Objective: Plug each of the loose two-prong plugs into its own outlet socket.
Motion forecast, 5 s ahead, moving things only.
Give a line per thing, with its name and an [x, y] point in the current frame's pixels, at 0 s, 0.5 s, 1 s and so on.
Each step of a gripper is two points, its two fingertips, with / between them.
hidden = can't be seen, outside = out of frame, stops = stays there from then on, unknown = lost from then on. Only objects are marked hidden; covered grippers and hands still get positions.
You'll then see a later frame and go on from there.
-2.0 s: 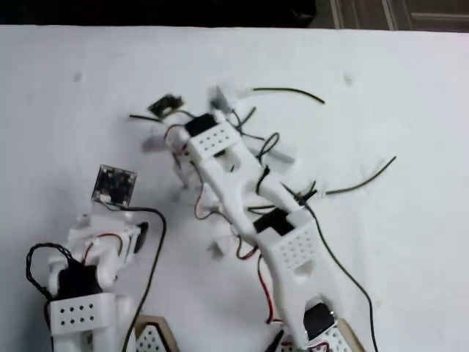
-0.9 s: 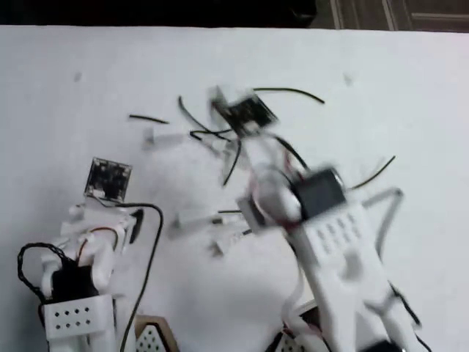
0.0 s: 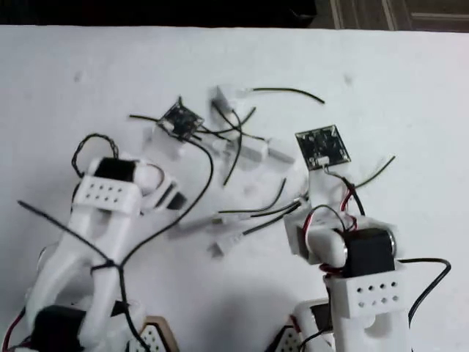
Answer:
white outlet socket with black wire: [196, 221] [196, 221] [199, 233] [199, 233] [195, 214] stops
white two-prong plug with straight wire: [232, 219] [232, 219] [236, 230] [236, 230] [236, 230] [236, 230] [236, 230] [234, 229] [232, 228] [230, 225] [230, 225]
left gripper: [166, 182]/[186, 201] [183, 198]/[201, 216] [194, 232]/[209, 253] [192, 234]/[205, 256] [189, 212]/[203, 230] [187, 204]/[202, 221] [144, 202]/[169, 210] [131, 209]/[159, 216] [128, 220]/[156, 226] [127, 224]/[155, 230] [127, 224]/[155, 230]
right gripper: [295, 214]/[317, 209] [295, 214]/[317, 209] [295, 214]/[317, 209] [295, 214]/[317, 209] [295, 214]/[317, 209] [295, 213]/[317, 208] [264, 221]/[287, 212] [246, 227]/[269, 216] [234, 230]/[255, 219] [226, 225]/[247, 214] [228, 225]/[248, 213]

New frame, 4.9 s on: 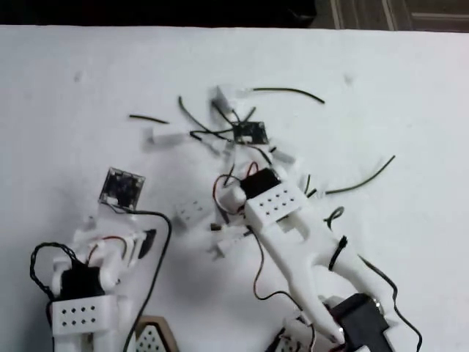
white two-prong plug with curved wire: [226, 246] [226, 246] [225, 245] [226, 245] [227, 244] [228, 244] [229, 244] hidden [288, 228] [282, 225] hidden
white two-prong plug with straight wire: [230, 225] [230, 224] [231, 223] [239, 222] [248, 223] [250, 225] [253, 227] hidden hidden [330, 229] [331, 231]
right gripper: [229, 224]/[249, 212] [224, 230]/[245, 219] [232, 228]/[246, 219] [249, 221]/[260, 214] [265, 218]/[275, 213] [277, 215]/[287, 211] [292, 203]/[301, 198] [296, 198]/[308, 188] [282, 209]/[301, 192] [274, 232]/[292, 213] [275, 227]/[287, 217]

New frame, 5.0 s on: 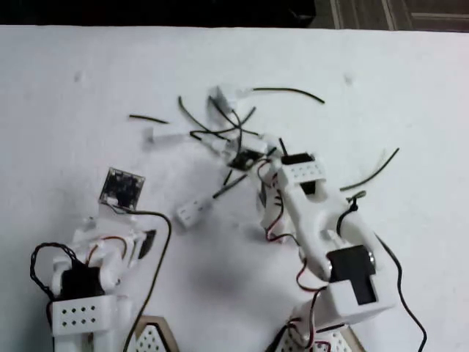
white two-prong plug with curved wire: hidden hidden [251, 176] [227, 187] [188, 205] [191, 200] [194, 195] [197, 190] [195, 189] [187, 176] [188, 181]
left gripper: [127, 224]/[155, 230] [123, 217]/[154, 222] [120, 210]/[152, 214] [128, 199]/[165, 202] [143, 186]/[188, 186] [122, 197]/[163, 194] [100, 207]/[138, 202] [79, 218]/[113, 210] stops
right gripper: [275, 227]/[287, 217] [263, 211]/[274, 201] [252, 194]/[262, 185] [226, 204]/[236, 193] [192, 231]/[203, 219] [191, 222]/[202, 210] [190, 214]/[201, 202] [188, 205]/[200, 194] [186, 205]/[198, 193] [181, 195]/[193, 183] [183, 200]/[194, 188]

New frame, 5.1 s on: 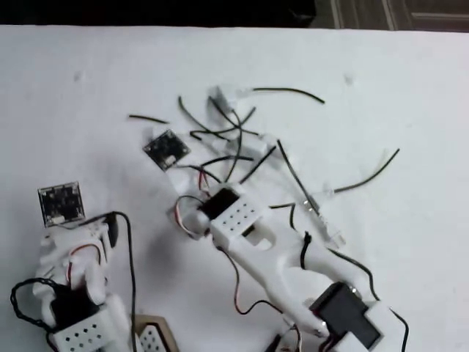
white two-prong plug with curved wire: [188, 183] [191, 183] [189, 183] [188, 182] [187, 180] [187, 182] [191, 189] [202, 204] [207, 208] [212, 212] [219, 209]
left gripper: [80, 219]/[114, 213] [80, 219]/[114, 213] [80, 219]/[114, 213] [80, 219]/[114, 213] [80, 219]/[114, 213] [80, 219]/[114, 213] [80, 219]/[114, 213] [80, 219]/[114, 213] [82, 218]/[116, 212] [84, 217]/[118, 212] [87, 197]/[130, 191]
right gripper: [183, 202]/[195, 190] [186, 202]/[198, 191] [184, 206]/[195, 194] [182, 205]/[194, 194] [181, 204]/[193, 193] [181, 206]/[193, 194] [184, 212]/[196, 200] [193, 220]/[205, 208] [194, 221]/[207, 209] [194, 221]/[209, 211] [194, 216]/[210, 206]

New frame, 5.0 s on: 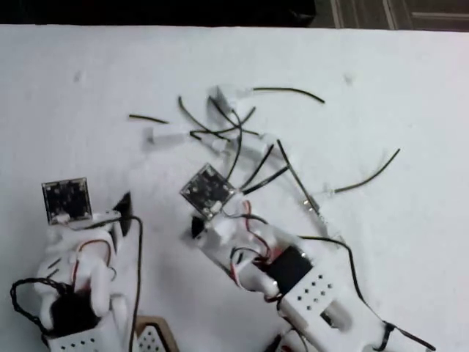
white two-prong plug with curved wire: [219, 209] [212, 219] [216, 222] [215, 221] [214, 219] [213, 218] [211, 217] [208, 214] [207, 209] [199, 204] [197, 208]
left gripper: [87, 197]/[130, 191] [103, 179]/[150, 173] [151, 194]/[190, 215] [129, 192]/[171, 203] [107, 190]/[153, 191] [89, 196]/[136, 191] [103, 211]/[140, 210] [102, 212]/[138, 211] stops
right gripper: [194, 216]/[210, 206] [185, 226]/[203, 215] [187, 230]/[205, 218] [191, 228]/[207, 217] [194, 227]/[210, 216] [196, 227]/[211, 216] [195, 227]/[210, 215] [194, 226]/[208, 213] [198, 223]/[210, 211] [193, 217]/[205, 205] [191, 221]/[204, 209]

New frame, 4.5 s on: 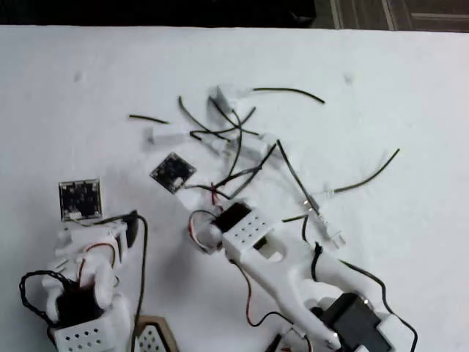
white outlet socket with black wire: [207, 221] [207, 222] [206, 223] [206, 223] [206, 223] [206, 223] [206, 223] [205, 222] [205, 221] [204, 218] [193, 187]
white two-prong plug with curved wire: [199, 204] [197, 208] [196, 213] [197, 220] [194, 232] [194, 232] [194, 232] [193, 231] [193, 230] stops
left gripper: [99, 211]/[136, 210] [99, 211]/[136, 210] [99, 211]/[136, 210] [118, 212]/[154, 216] [150, 213]/[185, 225] [171, 221]/[201, 241] [172, 225]/[203, 247] [180, 221]/[207, 242] [191, 216]/[214, 237] [198, 213]/[216, 231] [186, 188]/[200, 202]
right gripper: [193, 217]/[205, 205] [191, 221]/[204, 209] [190, 224]/[203, 213] [202, 226]/[224, 208] [230, 222]/[254, 205] [248, 210]/[276, 196] stops

